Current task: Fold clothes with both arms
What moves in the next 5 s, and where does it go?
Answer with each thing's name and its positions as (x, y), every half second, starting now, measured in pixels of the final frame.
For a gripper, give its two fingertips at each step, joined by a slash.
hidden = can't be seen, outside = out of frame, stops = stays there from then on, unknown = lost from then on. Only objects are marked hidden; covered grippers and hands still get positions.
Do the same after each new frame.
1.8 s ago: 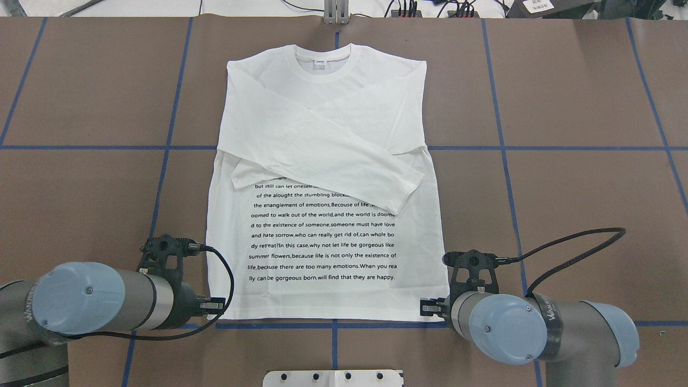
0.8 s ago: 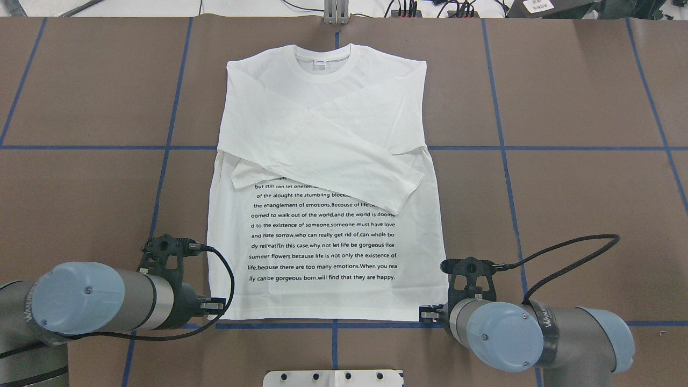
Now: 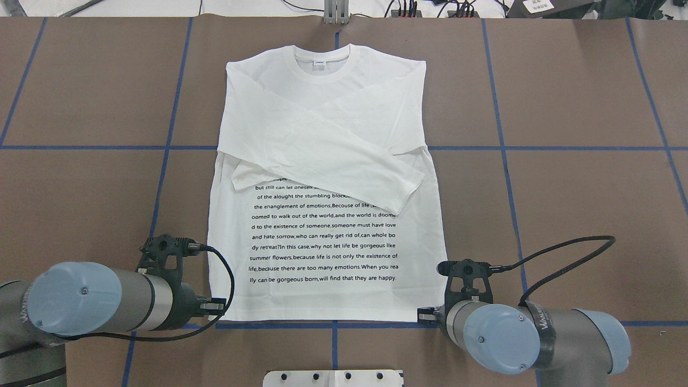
white long-sleeved shirt: (326, 189) (327, 197) (338, 241) (342, 243) (338, 201) (336, 192) stops
robot's left gripper: (217, 306)/(218, 306) (218, 310)/(219, 310) (195, 347)/(196, 347) (210, 305)/(212, 305) (207, 213)/(208, 213) (220, 175)/(221, 175) (235, 160)/(236, 160) (235, 159)/(236, 159) (231, 154)/(232, 154) (217, 148)/(240, 152) (192, 175)/(230, 183)
robot's right gripper: (439, 313)/(442, 313) (448, 314)/(450, 314) (494, 340)/(496, 340) (494, 302)/(497, 303) (468, 216)/(470, 217) (439, 169)/(441, 170) (441, 159)/(443, 159) (443, 160)/(444, 160) (443, 159)/(445, 159) (438, 151)/(458, 152) (434, 148)/(477, 148)

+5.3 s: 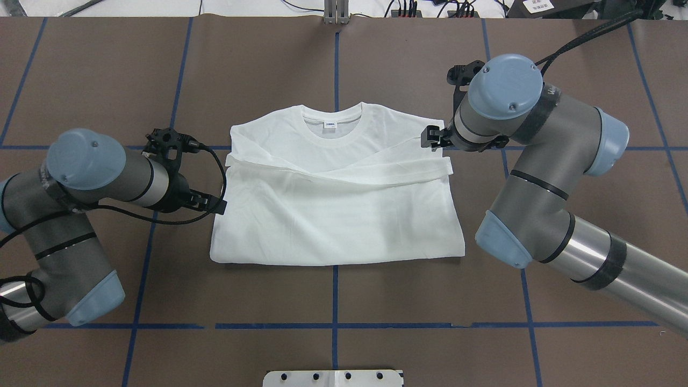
white long-sleeved shirt: (337, 188) (337, 188) (337, 188) (336, 188) (319, 184) (295, 178) (283, 162) stops
robot's left gripper: (187, 199)/(223, 207) (200, 232)/(236, 238) (220, 249)/(239, 252) (226, 250)/(227, 250) (181, 207)/(182, 207) (162, 131)/(163, 131) (184, 82)/(185, 82) (167, 83)/(193, 93) (152, 89)/(188, 101) stops
robot's right gripper: (435, 148)/(477, 148) (434, 148)/(477, 149) (432, 150)/(475, 151) (430, 152)/(473, 153) (427, 153)/(470, 153) (424, 153)/(466, 153) (418, 153)/(461, 154) (378, 152)/(420, 158) (362, 167)/(397, 182) (369, 190)/(398, 206) (371, 203)/(398, 219)

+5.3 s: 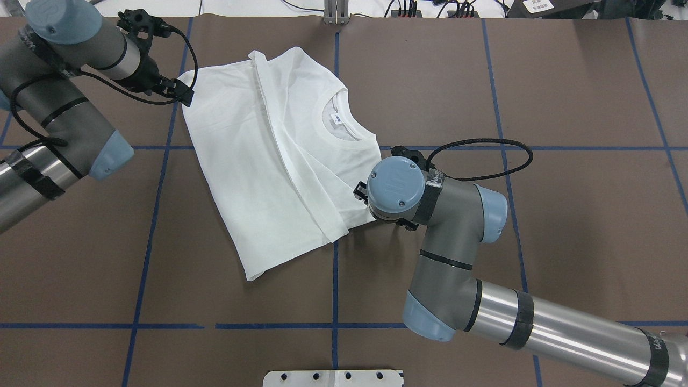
white long-sleeved shirt: (282, 160) (282, 160) (291, 174) (299, 186) (305, 194) stops
robot's left gripper: (153, 92)/(189, 103) (153, 92)/(189, 102) (153, 93)/(189, 103) (154, 93)/(190, 103) (154, 93)/(190, 102) (154, 93)/(190, 103) (144, 99)/(180, 111) (139, 103)/(174, 117) stops
robot's right gripper: (371, 205)/(397, 221) (379, 211)/(386, 216) (387, 233)/(389, 234) (384, 271)/(385, 272) (385, 284)/(388, 286) (371, 245)/(409, 254) (346, 198)/(388, 203) (304, 168)/(343, 172) (286, 162)/(323, 165) (302, 170)/(338, 168) (358, 166)/(393, 155)

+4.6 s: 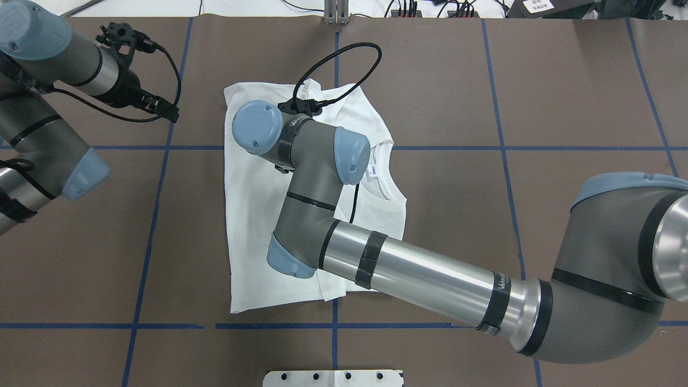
robot's right gripper: (306, 171)/(342, 168) (371, 164)/(407, 151) (398, 155)/(436, 142) (332, 181)/(371, 180) (307, 203)/(345, 205) (309, 215)/(331, 216) (319, 220)/(322, 220) (328, 215)/(329, 215) (360, 216)/(361, 216) (363, 219)/(390, 218) (345, 223)/(385, 222)

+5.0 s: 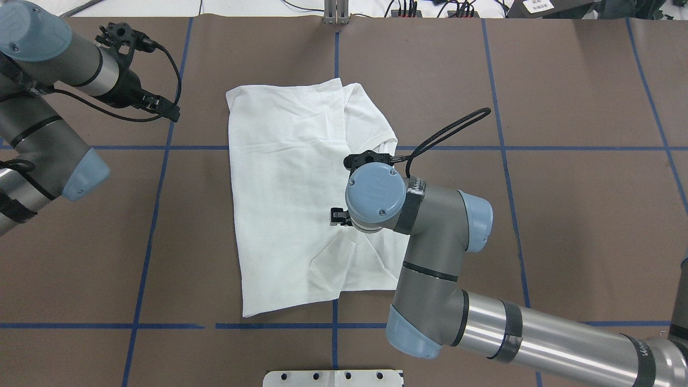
robot's left gripper: (141, 105)/(176, 118) (141, 105)/(176, 118) (142, 105)/(176, 117) (142, 105)/(177, 117) (142, 105)/(177, 117) (142, 105)/(177, 117) (142, 105)/(177, 117) (142, 104)/(177, 117) (169, 134)/(205, 141) (220, 219)/(258, 216) (235, 280)/(274, 272)
robot's right gripper: (346, 223)/(386, 221) (325, 243)/(366, 244) (324, 244)/(365, 245) (324, 232)/(364, 235) (328, 231)/(368, 234) (339, 235)/(378, 238) (365, 243)/(405, 242) (403, 261)/(445, 255) (401, 258)/(446, 254) (406, 255)/(449, 259) (405, 255)/(448, 260)

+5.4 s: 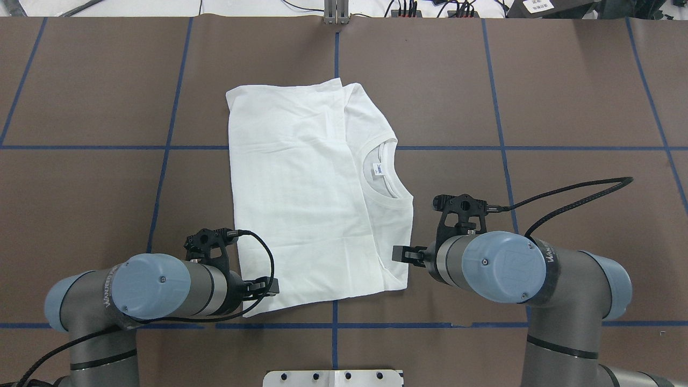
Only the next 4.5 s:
robot's left gripper: (237, 299)/(272, 292) (246, 299)/(264, 295) (247, 300)/(262, 296) (256, 300)/(257, 300) (262, 300)/(262, 300) stops
robot's right gripper: (403, 256)/(446, 261) (401, 258)/(444, 263) (400, 260)/(443, 265) (399, 268)/(439, 284) (393, 277)/(427, 303) (382, 273)/(411, 299) (376, 271)/(402, 295) (373, 273)/(398, 295) (375, 277)/(392, 293) (379, 283)/(380, 284)

